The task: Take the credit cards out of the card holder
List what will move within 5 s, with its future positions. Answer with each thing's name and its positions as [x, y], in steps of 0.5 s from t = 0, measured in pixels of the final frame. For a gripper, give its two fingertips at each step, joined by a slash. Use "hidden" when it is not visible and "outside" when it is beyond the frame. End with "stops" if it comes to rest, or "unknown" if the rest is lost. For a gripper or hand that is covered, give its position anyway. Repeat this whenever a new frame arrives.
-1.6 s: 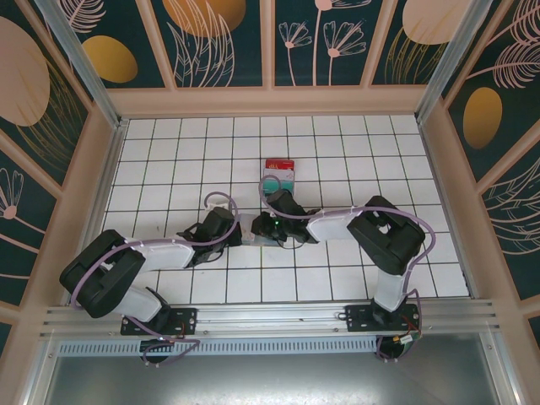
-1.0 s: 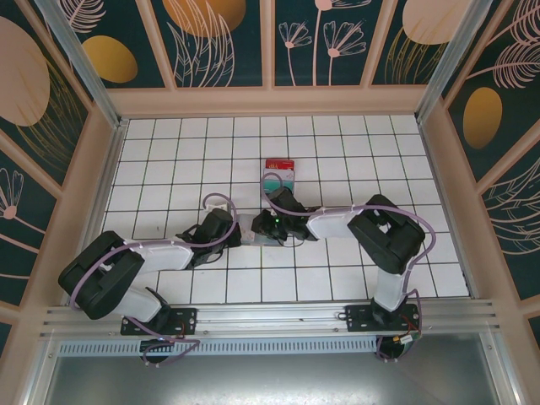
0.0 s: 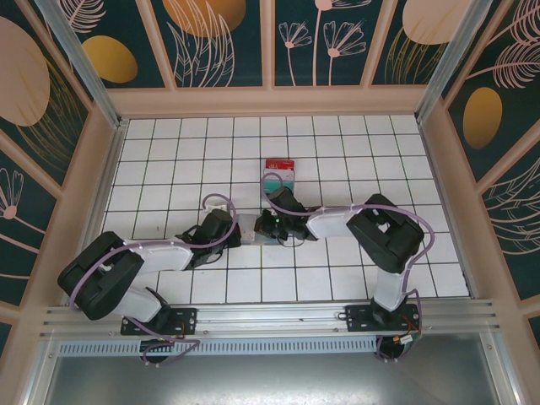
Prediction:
pale pink credit card: [248, 229] [247, 229] [247, 229] [246, 230] [246, 230] [247, 230] [252, 230] [259, 228] [276, 220] [278, 202] hidden
robot's left gripper: [238, 227]/[238, 227] [236, 229]/[236, 229] [236, 229]/[236, 229] [236, 229]/[236, 229] [236, 230]/[237, 229] [236, 229]/[236, 229] [236, 228]/[236, 228] [236, 228]/[236, 228] [235, 229]/[236, 229] [229, 221]/[251, 218] [219, 219]/[243, 215]
robot's right gripper: [256, 227]/[256, 227] [262, 228]/[262, 228] [255, 227]/[259, 228] [254, 228]/[257, 229] [253, 229]/[256, 229] [254, 229]/[254, 229] [260, 229]/[260, 229] [266, 229]/[266, 229] [280, 221]/[280, 221] [285, 189]/[285, 189] [288, 170]/[288, 169]

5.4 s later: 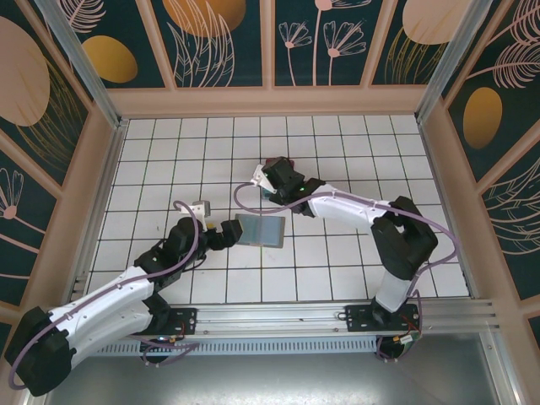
robot's left gripper: [213, 222]/[237, 218] [212, 223]/[236, 220] [212, 224]/[236, 220] [212, 224]/[236, 220] [212, 225]/[237, 221] [222, 224]/[245, 220] [239, 213]/[261, 208] [237, 228]/[257, 223] [234, 236]/[253, 232] stops
robot's right gripper: [282, 179]/[282, 179] [282, 181]/[282, 181] [279, 180]/[280, 180] [284, 175]/[287, 169] [286, 166]/[291, 160] [283, 170]/[292, 167] [281, 201]/[288, 200] [279, 227]/[285, 226] [278, 235]/[282, 235] [275, 228]/[279, 228] [275, 228]/[279, 228]

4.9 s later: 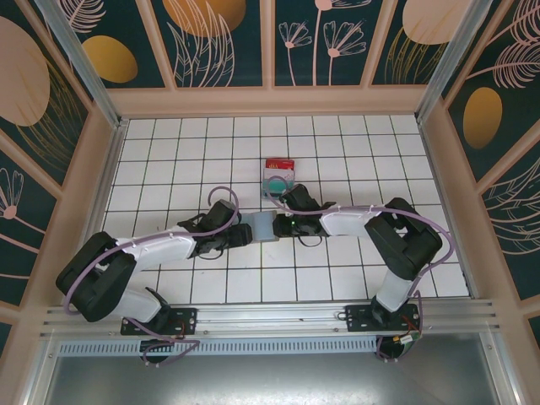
robot's left gripper: [232, 234]/[249, 231] [233, 228]/[250, 225] [229, 228]/[248, 225] [231, 227]/[249, 225] [238, 227]/[255, 225] [253, 224]/[267, 222] [261, 215]/[274, 214] [242, 204]/[256, 202] [234, 218]/[249, 216] [232, 221]/[246, 218] [231, 221]/[245, 219]

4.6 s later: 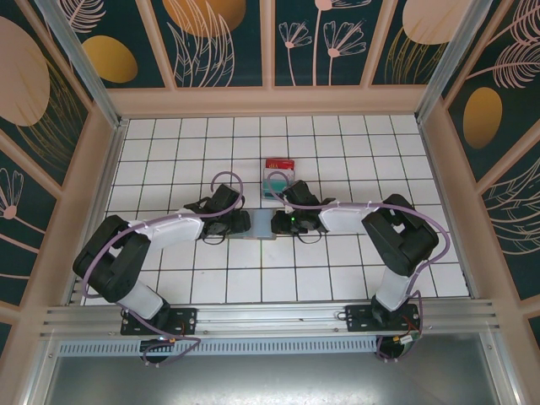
teal credit card: [240, 223] [240, 223] [240, 223] [240, 223] [240, 223] [240, 223] [240, 223] [240, 223] [241, 223] [245, 221] [257, 215]
robot's left gripper: [232, 221]/[246, 218] [231, 222]/[245, 219] [237, 223]/[253, 220] [242, 223]/[260, 219] [240, 220]/[264, 216] [236, 212]/[247, 209] [231, 221]/[237, 220] stops
robot's right gripper: [273, 226]/[277, 226] [273, 227]/[277, 226] [273, 227]/[277, 226] [273, 227]/[277, 226] [272, 225]/[278, 225] [272, 206]/[277, 207] [255, 213]/[259, 214] [252, 221]/[255, 222] [248, 220]/[251, 221] [251, 220]/[251, 220] [259, 220]/[259, 220]

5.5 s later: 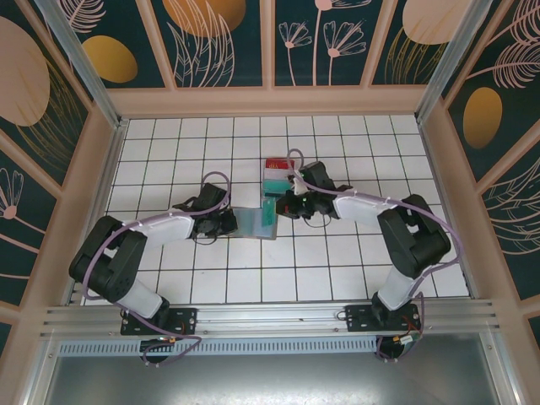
teal credit card: [268, 211] hidden hidden hidden hidden hidden hidden hidden hidden hidden [278, 186]
robot's left gripper: [232, 222]/[235, 222] [222, 206]/[247, 199] [218, 203]/[243, 195] [218, 207]/[243, 199] [217, 207]/[243, 199] [218, 207]/[243, 199] [219, 207]/[244, 199] [214, 204]/[239, 195] [197, 200]/[222, 187] stops
robot's right gripper: [275, 210]/[275, 210] [284, 177]/[285, 177] [280, 181]/[280, 181] [282, 189]/[282, 189] [281, 191]/[281, 191] [281, 190]/[281, 190] [280, 192]/[280, 192] [283, 183]/[283, 183] [283, 188]/[283, 188] [281, 189]/[281, 189] [284, 179]/[286, 173]

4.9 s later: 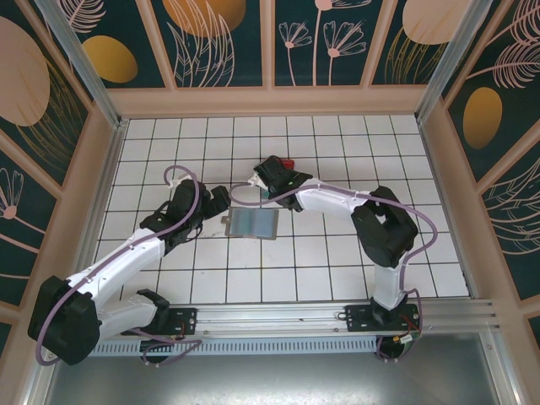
robot's left gripper: [197, 203]/[222, 190] [205, 208]/[229, 196] [225, 217]/[244, 210] [229, 221]/[246, 215] [229, 225]/[245, 220] [235, 223]/[252, 217] [244, 221]/[259, 215] [253, 211]/[265, 206] [233, 204]/[247, 198] [228, 218]/[243, 213] [227, 221]/[243, 216]
robot's right gripper: [283, 181]/[285, 175] [278, 176]/[282, 172] [280, 218]/[281, 217] [275, 220]/[275, 220] stops

